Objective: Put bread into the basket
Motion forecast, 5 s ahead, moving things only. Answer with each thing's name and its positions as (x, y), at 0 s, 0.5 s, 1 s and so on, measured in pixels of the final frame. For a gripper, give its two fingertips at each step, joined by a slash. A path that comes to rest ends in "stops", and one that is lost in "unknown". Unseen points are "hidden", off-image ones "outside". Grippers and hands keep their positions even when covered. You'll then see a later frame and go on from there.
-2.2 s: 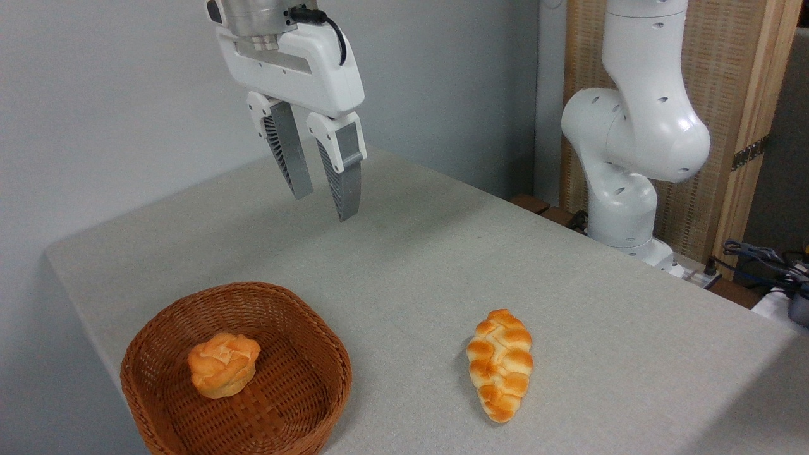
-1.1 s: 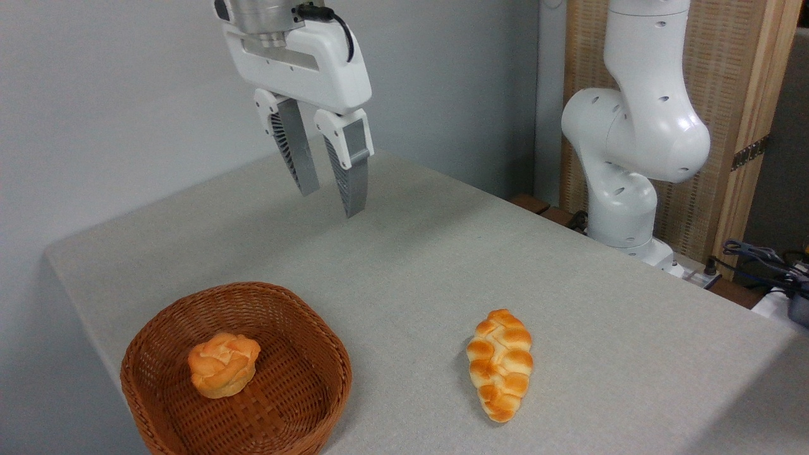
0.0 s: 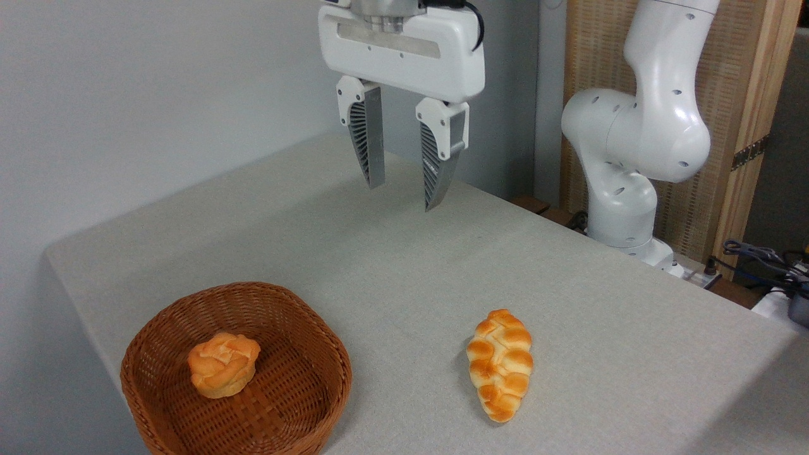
robot gripper: (377, 187)/(430, 210) (402, 237)/(459, 260) (437, 276)/(501, 294) (458, 300)/(527, 314) (469, 318)/(540, 332) (475, 334)/(546, 348) (471, 337)/(541, 353) (469, 341)/(537, 356) (464, 345)/(532, 361) (464, 350)/(532, 365) (471, 349)/(528, 364)

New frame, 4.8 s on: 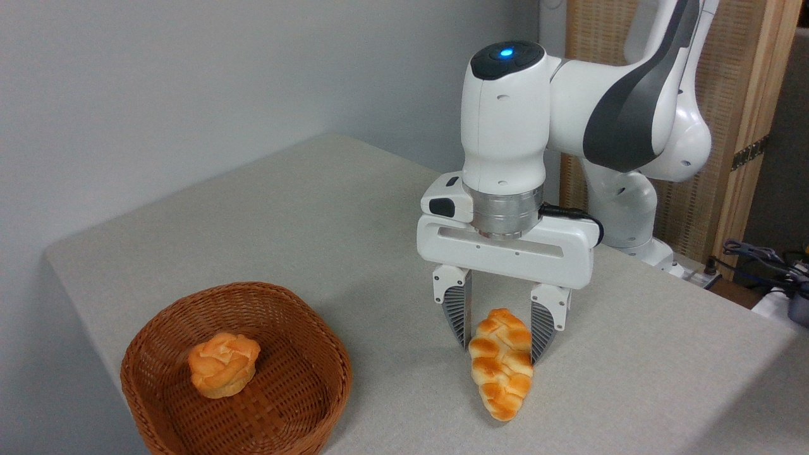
long braided bread: (502, 363) (501, 364) (485, 353) (394, 326) (295, 344) (230, 388) (229, 387) (233, 389) (233, 398) stops
robot gripper: (465, 350)/(532, 367) (480, 348)/(522, 359) (468, 332)/(506, 344) (384, 305)/(417, 320) (291, 319)/(320, 339) (227, 355)/(254, 383) (224, 355)/(252, 384) (224, 351)/(260, 388) (231, 359)/(277, 388) (266, 309)/(309, 336) (296, 241)/(338, 264)

